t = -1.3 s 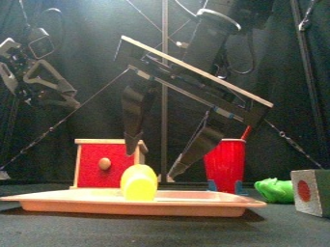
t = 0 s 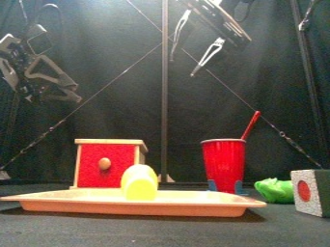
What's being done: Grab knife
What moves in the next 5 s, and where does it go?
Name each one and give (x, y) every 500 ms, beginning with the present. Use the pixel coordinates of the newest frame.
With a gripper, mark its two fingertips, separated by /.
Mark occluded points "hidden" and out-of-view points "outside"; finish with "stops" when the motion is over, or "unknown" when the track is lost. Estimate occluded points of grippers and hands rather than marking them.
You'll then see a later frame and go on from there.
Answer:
left gripper: (78, 86)/(81, 100) (81, 79)/(84, 93) (84, 73)/(86, 87) (84, 73)/(86, 88) (84, 75)/(86, 89) (83, 76)/(85, 90) (82, 78)/(84, 92) (82, 78)/(84, 92) (82, 79)/(84, 93) stops
right gripper: (171, 61)/(191, 76) (207, 76)/(225, 89) (238, 91)/(254, 102) (243, 99)/(260, 109) (243, 99)/(260, 109) (226, 98)/(241, 109) (222, 101)/(238, 111) (234, 115)/(252, 124) (240, 122)/(258, 130) (238, 124)/(255, 133) (236, 123)/(250, 130)

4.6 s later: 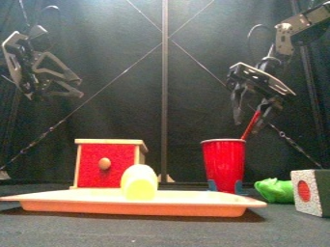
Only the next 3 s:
red plastic knife: (240, 143) (236, 143) (232, 143) (227, 142) (225, 131) (223, 120) (222, 113)
right gripper: (237, 125)/(254, 134) (236, 123)/(249, 129) (235, 121)/(244, 125) (234, 119)/(238, 120) (233, 107)/(237, 108) (232, 94)/(236, 96) (232, 87)/(236, 89)

